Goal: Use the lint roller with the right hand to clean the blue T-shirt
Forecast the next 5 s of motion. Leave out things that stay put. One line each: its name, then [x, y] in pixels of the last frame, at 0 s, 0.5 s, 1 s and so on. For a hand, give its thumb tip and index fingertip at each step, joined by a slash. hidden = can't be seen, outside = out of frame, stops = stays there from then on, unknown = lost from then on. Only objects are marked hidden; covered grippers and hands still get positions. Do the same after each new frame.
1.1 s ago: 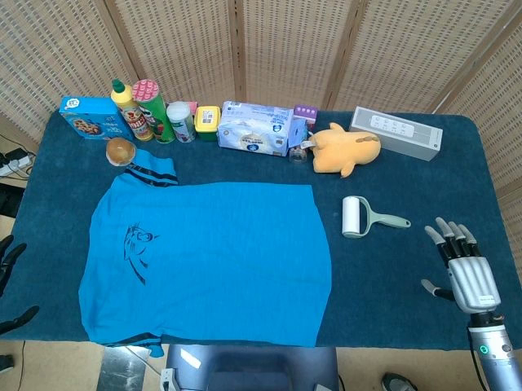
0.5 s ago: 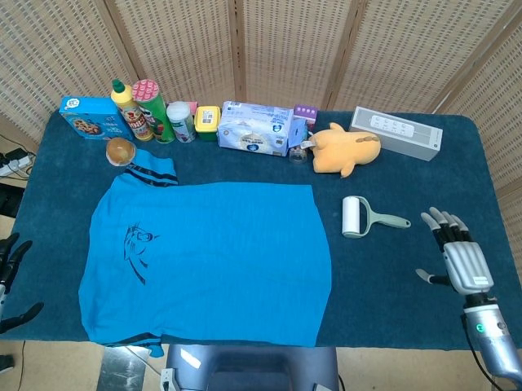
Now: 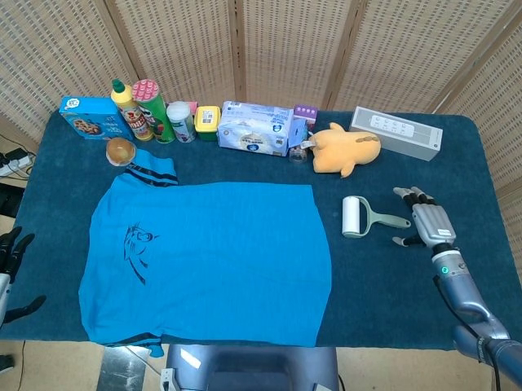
pale green lint roller with white roll: [369, 218] [369, 218] [369, 222] [369, 222] [374, 219] [380, 212] [360, 211] [322, 222] [294, 234] [277, 236] [269, 234]
left robot hand: [44, 297]/[33, 235] [45, 291]/[33, 229] stops
right robot hand: [394, 239]/[395, 190] [383, 239]/[378, 205] [377, 239]/[378, 215] [380, 231]/[381, 217] [384, 227]/[384, 213] [391, 222]/[388, 206] [374, 221]/[369, 203] [336, 229]/[328, 212] [306, 239]/[294, 223] [288, 240]/[276, 225] [279, 240]/[270, 225]

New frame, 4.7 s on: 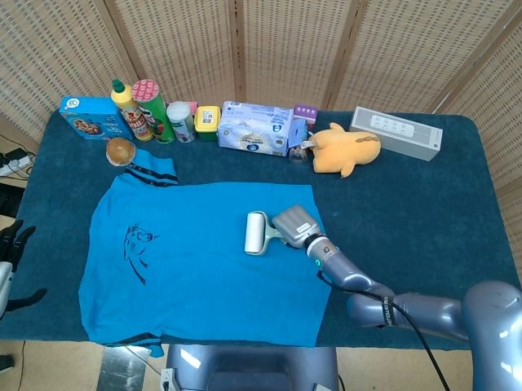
pale green lint roller with white roll: [272, 234] [266, 234] [268, 239] [289, 236] [310, 234] [296, 236] [273, 240] [258, 242] [270, 242] [306, 236] [346, 222]
left robot hand: [46, 289]/[34, 227] [45, 289]/[34, 227] [47, 290]/[37, 227] [49, 290]/[39, 228] [50, 291]/[41, 229] [49, 290]/[39, 228] [49, 290]/[40, 229] [49, 291]/[42, 229] [51, 292]/[45, 230] [54, 293]/[49, 231] [55, 293]/[51, 232]
right robot hand: [283, 239]/[273, 225] [277, 240]/[267, 226] [277, 242]/[267, 228] [298, 239]/[287, 225] [318, 237]/[307, 223] [303, 240]/[292, 225] [279, 243]/[268, 229] [264, 245]/[252, 232] [276, 244]/[264, 231] [312, 238]/[300, 225] [350, 226]/[338, 212]

